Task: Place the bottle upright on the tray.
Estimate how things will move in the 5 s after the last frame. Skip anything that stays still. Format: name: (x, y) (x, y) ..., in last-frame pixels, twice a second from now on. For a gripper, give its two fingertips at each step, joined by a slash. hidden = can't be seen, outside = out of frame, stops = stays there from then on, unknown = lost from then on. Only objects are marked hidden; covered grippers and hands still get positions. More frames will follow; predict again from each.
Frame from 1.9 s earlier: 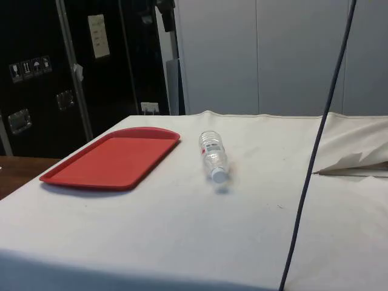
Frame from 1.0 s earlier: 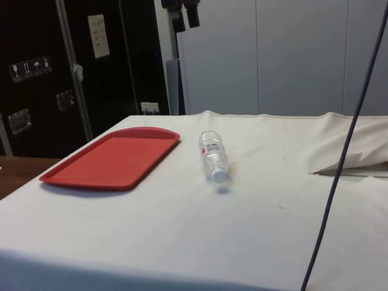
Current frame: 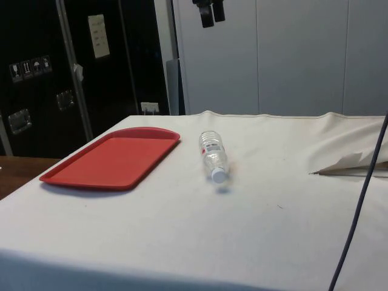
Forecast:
black robot gripper: (208, 27)/(220, 21) (214, 31)/(225, 24) (217, 35)/(227, 28) (216, 38)/(226, 30) (216, 41)/(224, 33) (219, 47)/(222, 37) (221, 53)/(221, 43) (225, 61)/(219, 50) (228, 69)/(218, 56) (231, 74)/(217, 62) (234, 79)/(216, 68)

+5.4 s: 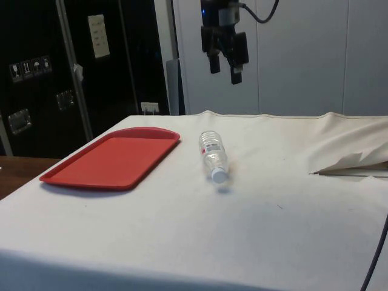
black robot gripper: (237, 83)/(215, 73) (240, 86)/(215, 76) (242, 89)/(213, 79) (243, 90)/(212, 80) (244, 91)/(211, 82) (245, 93)/(209, 84) (245, 95)/(208, 87) (244, 98)/(206, 91) (243, 104)/(205, 98) (242, 110)/(204, 106) (241, 115)/(202, 113)

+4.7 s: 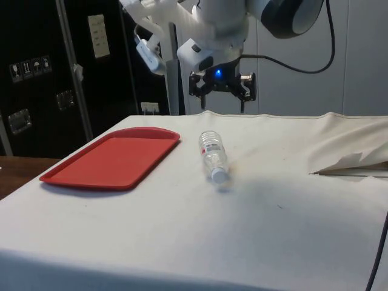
black robot gripper: (242, 112)/(203, 109) (241, 118)/(201, 116) (238, 125)/(198, 125) (235, 133)/(195, 135) (232, 137)/(193, 139) (229, 141)/(190, 143) (227, 144)/(189, 146) (228, 145)/(190, 146) (229, 155)/(192, 155) (230, 157)/(193, 156) (229, 159)/(192, 157)

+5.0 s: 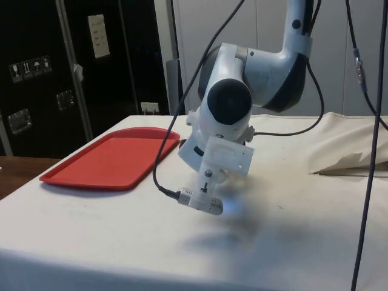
clear plastic bottle: (213, 155) (210, 154) (204, 145) (194, 134) (184, 122) (171, 109) (158, 99) (146, 97) (136, 97) (128, 97) (124, 98)
black robot gripper: (229, 159)/(192, 157) (220, 158)/(199, 157) (213, 148)/(195, 147) (203, 136)/(186, 135) (193, 124)/(175, 122) (180, 110)/(162, 109) (167, 100)/(149, 99) (156, 98)/(138, 97) (146, 98)/(128, 96) (138, 98)/(121, 96) (133, 99)/(117, 97)

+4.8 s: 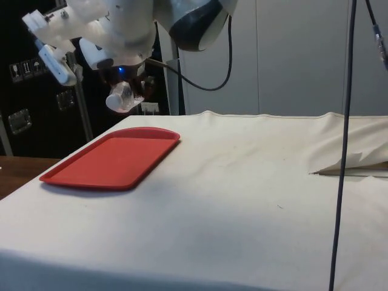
clear plastic bottle: (125, 98) (122, 99) (118, 100) (115, 102) (112, 103) (108, 105) (105, 105) (102, 106) (99, 106) (96, 105) (93, 105)
black robot gripper: (135, 99)/(118, 96) (131, 100)/(115, 97) (127, 102)/(112, 98) (122, 103)/(108, 99) (118, 105)/(105, 100) (113, 106)/(102, 101) (107, 108)/(99, 102) (103, 108)/(96, 102) (98, 109)/(94, 102) (95, 108)/(92, 101) (91, 108)/(90, 102)

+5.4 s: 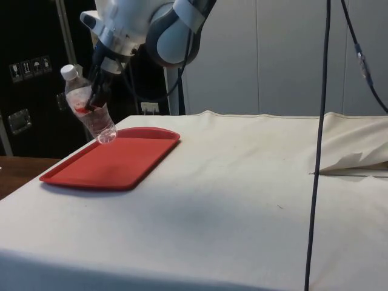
clear plastic bottle: (90, 106) (92, 112) (94, 116) (96, 116) (99, 118) stops
black robot gripper: (88, 109)/(89, 102) (89, 114)/(91, 106) (91, 118)/(94, 110) (92, 118)/(96, 110) (95, 118)/(100, 110) stops

